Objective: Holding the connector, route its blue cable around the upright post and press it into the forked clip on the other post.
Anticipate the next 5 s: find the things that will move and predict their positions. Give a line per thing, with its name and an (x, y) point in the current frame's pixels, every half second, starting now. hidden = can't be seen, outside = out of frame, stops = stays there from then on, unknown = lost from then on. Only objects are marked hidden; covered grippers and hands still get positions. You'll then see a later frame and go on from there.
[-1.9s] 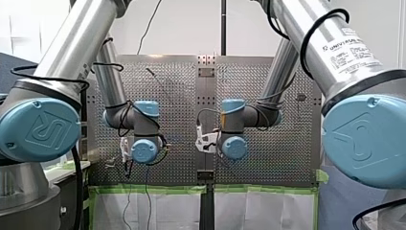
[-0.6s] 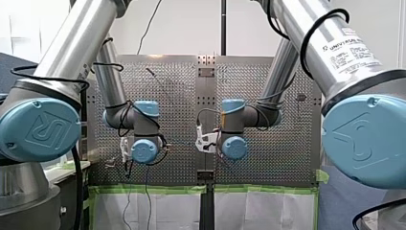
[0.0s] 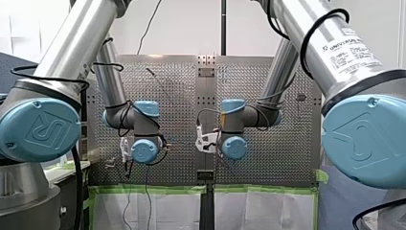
robot's left gripper: (159, 140) (159, 140) (159, 140) (159, 140) (159, 140) (159, 140) (159, 140) (159, 140) (159, 152) (158, 156) (158, 156)
robot's right gripper: (218, 136) (218, 136) (218, 136) (218, 136) (218, 136) (218, 136) (218, 136) (218, 136) (218, 136) (216, 138) (210, 153)

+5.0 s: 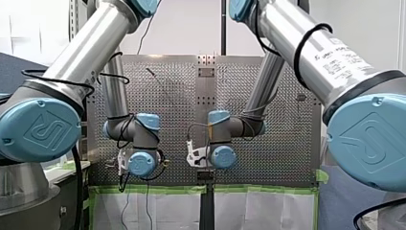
blue cable with connector: (146, 188) (141, 184) (141, 174) (141, 163) (142, 155) (140, 145) (140, 136) (140, 132) (140, 133) (140, 134) (140, 139)
robot's left gripper: (158, 156) (150, 150) (144, 135) (144, 121) (144, 104) (140, 86) (138, 61) (139, 50) (135, 48) (127, 46) (119, 52)
robot's right gripper: (210, 153) (209, 144) (209, 120) (211, 99) (208, 92) (206, 85) (205, 75) (202, 66) (201, 60) (203, 61) (204, 68)

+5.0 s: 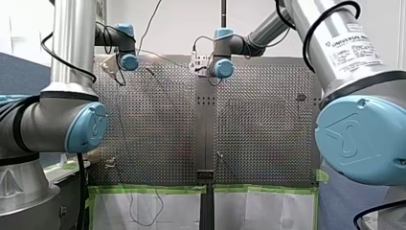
blue cable with connector: (140, 139) (140, 141) (141, 145) (142, 146) (143, 148) (145, 150) (148, 152) (152, 152) (154, 149) (156, 146) (157, 144)
robot's left gripper: (119, 52) (124, 59) (129, 78) (131, 82) (133, 83) stops
robot's right gripper: (204, 68) (205, 71) (205, 80) (205, 90) (205, 101) (204, 111) (202, 133) (206, 156) (210, 174) (219, 190) (230, 210)

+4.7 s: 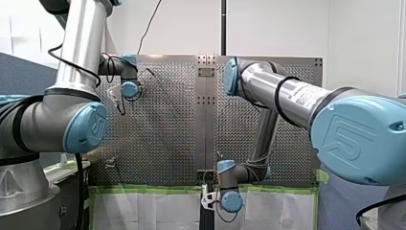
blue cable with connector: (157, 145) (158, 143) (159, 142) (160, 140) (161, 138) (163, 137) (164, 136) stops
robot's left gripper: (133, 85) (133, 85) (133, 86) (134, 86) (135, 87) (135, 87) (135, 87) (135, 88) (137, 91) (138, 95) (129, 91)
robot's right gripper: (223, 198) (233, 218) (237, 210) (241, 195) (245, 186) (258, 177) (265, 158) (259, 158) (254, 158) stops

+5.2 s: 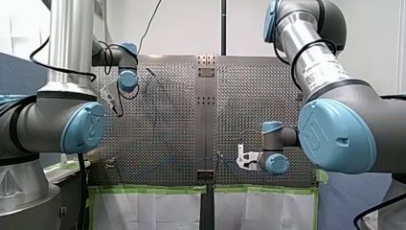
robot's left gripper: (127, 87) (128, 64) (130, 32) (138, 22) (139, 36) (139, 42) (138, 46) (138, 47) (139, 51) (137, 51) (136, 55)

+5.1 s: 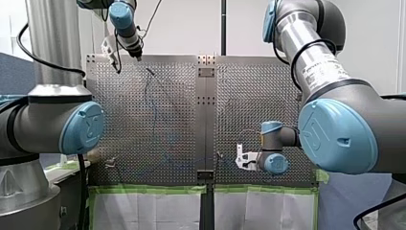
robot's left gripper: (136, 55) (136, 56) (136, 59) (137, 53) (138, 56) (141, 66) (146, 75) (142, 77) (140, 72) (141, 83) (146, 80)

